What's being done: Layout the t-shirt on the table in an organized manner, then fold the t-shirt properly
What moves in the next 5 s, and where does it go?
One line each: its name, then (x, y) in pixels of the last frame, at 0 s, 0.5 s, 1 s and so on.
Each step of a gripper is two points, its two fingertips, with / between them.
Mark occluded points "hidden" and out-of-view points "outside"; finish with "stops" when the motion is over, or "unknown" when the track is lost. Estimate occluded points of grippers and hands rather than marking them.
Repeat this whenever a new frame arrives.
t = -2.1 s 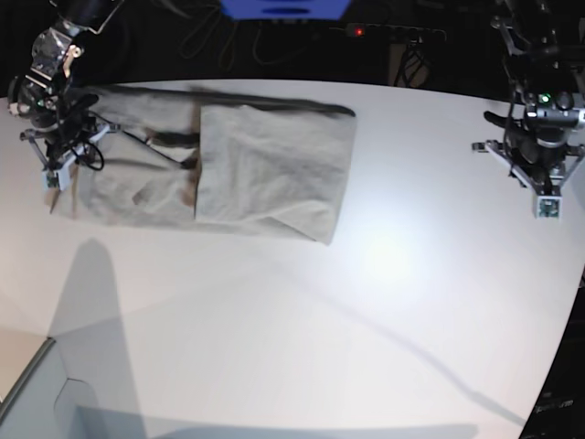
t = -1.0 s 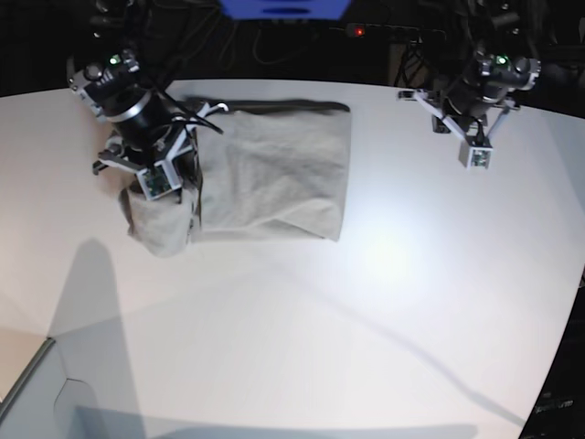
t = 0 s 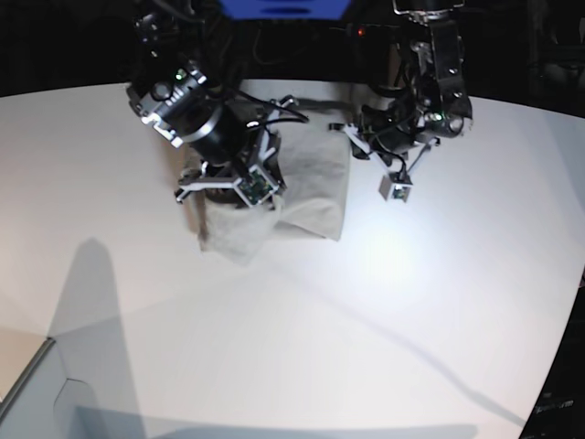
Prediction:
grey t-shirt: (269, 175) (271, 174) (271, 173) (273, 169) (273, 168) (274, 165) (275, 164) (276, 164) stops
robot's left gripper: (358, 150)/(358, 150) (359, 150)/(359, 150) (359, 150)/(359, 150) (359, 150)/(359, 150) (359, 150)/(359, 150) (360, 150)/(360, 150) (422, 157)/(421, 157) (484, 149)/(484, 149) stops
robot's right gripper: (279, 186)/(275, 190) (286, 188)/(281, 192) (290, 185)/(285, 189) (316, 175)/(312, 180) (318, 169)/(310, 179) (296, 192)/(269, 217) (232, 213)/(225, 218) (273, 200)/(272, 202) (282, 232)/(281, 233) (303, 207)/(302, 208) (291, 246)/(289, 247)

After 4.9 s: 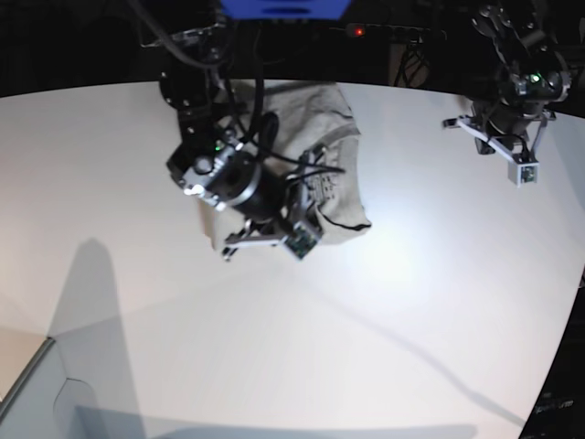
grey t-shirt: (280, 166) (280, 166) (280, 166) (280, 166) (282, 165) (270, 167) (235, 177) (207, 192) (202, 197) stops
robot's left gripper: (481, 149)/(481, 149) (473, 158)/(473, 158) (453, 164)/(427, 167) (372, 154)/(326, 155) (335, 154)/(305, 155) (327, 163)/(323, 163) (274, 190)/(272, 186) (241, 233)/(240, 229) (229, 243)/(228, 239) (228, 257)/(227, 231) (207, 302)/(202, 276)
robot's right gripper: (316, 229)/(315, 231) (234, 183)/(233, 185) (199, 197)/(197, 198) (192, 175)/(191, 176) (167, 169)/(166, 170) (158, 170)/(156, 171) (118, 170)/(116, 171) (81, 162)/(79, 162) (68, 158)/(67, 158) stops

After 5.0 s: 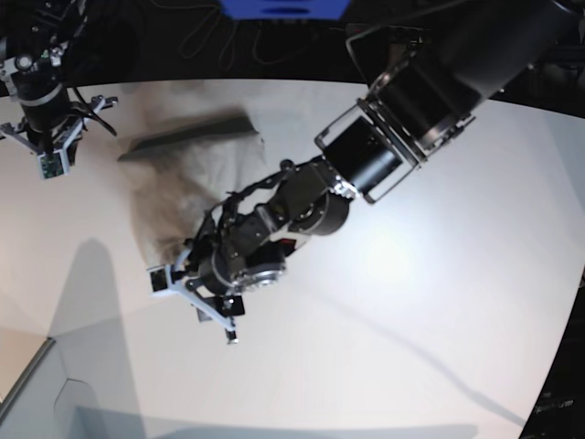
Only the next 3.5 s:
robot's left gripper: (207, 302)/(202, 276) (338, 316)/(320, 296) (505, 215)/(505, 215) (515, 153)/(515, 153) (462, 86)/(461, 86) (410, 26)/(410, 26) outside (382, 10)/(382, 10)
robot's right gripper: (70, 162)/(69, 162) (80, 208)/(79, 208) (117, 174)/(115, 174) (140, 153)/(139, 153) (136, 122)/(135, 123) (138, 40)/(136, 40) (174, 4)/(173, 4) outside

